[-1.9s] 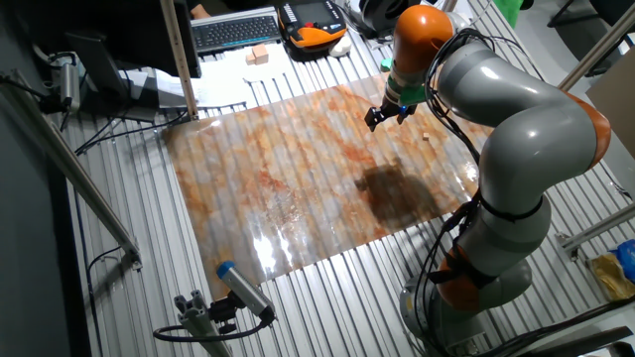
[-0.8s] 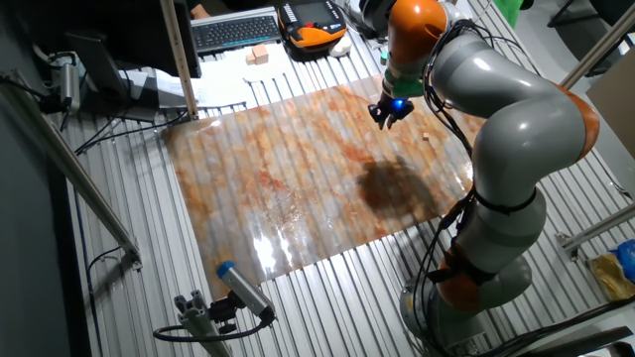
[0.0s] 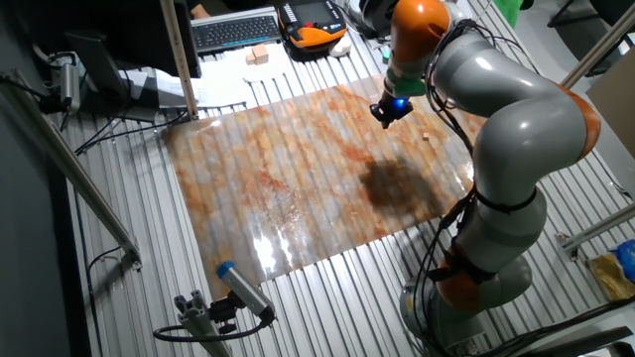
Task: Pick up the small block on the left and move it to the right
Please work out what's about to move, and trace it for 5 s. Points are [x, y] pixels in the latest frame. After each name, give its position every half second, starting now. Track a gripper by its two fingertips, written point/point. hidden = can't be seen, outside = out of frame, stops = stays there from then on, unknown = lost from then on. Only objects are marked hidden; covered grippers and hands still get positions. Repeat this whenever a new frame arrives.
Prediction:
gripper: [383, 126]/[383, 126] [383, 125]/[383, 125] [383, 125]/[383, 125] [384, 124]/[384, 124] [386, 123]/[386, 123] [392, 121]/[392, 121] [396, 121]/[396, 121] [402, 120]/[402, 120] [408, 123]/[408, 123] [414, 127]/[414, 127] [417, 130]/[417, 130]

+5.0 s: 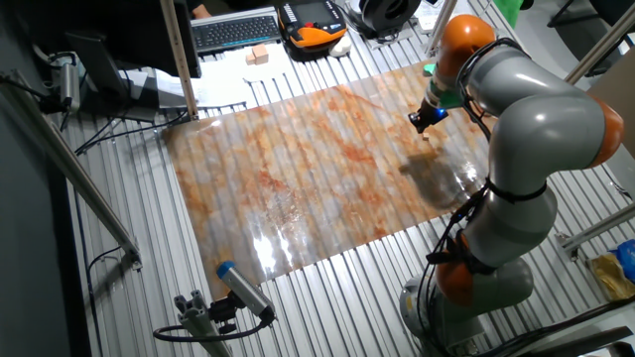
gripper: [417, 130]/[417, 130] [418, 131]/[418, 131] [418, 132]/[418, 132] [418, 132]/[418, 132] [418, 132]/[418, 132] [418, 132]/[418, 132] [418, 132]/[418, 132] [419, 132]/[419, 132] [423, 129]/[423, 129] [429, 127]/[429, 127] [431, 126]/[431, 126]

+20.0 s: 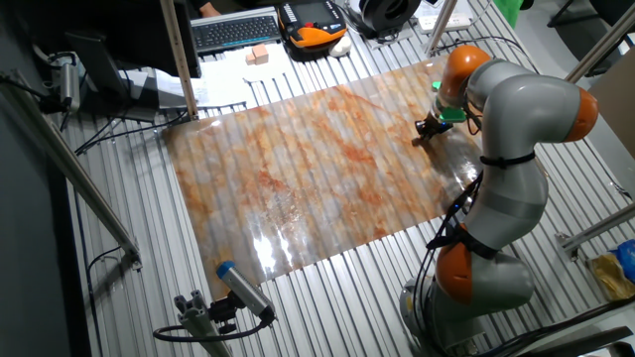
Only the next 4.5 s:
small wooden block: [425, 137] [424, 137] [426, 137] [425, 136] [422, 136] [419, 137] [417, 136] [415, 136] [410, 135] [404, 135]
gripper: [420, 136]/[425, 136] [418, 137]/[423, 137] [420, 136]/[425, 136] [420, 135]/[426, 135] [419, 134]/[424, 134] [414, 135]/[419, 135] [412, 134]/[417, 134] [410, 134]/[415, 133] [406, 133]/[411, 133] [401, 134]/[406, 134]

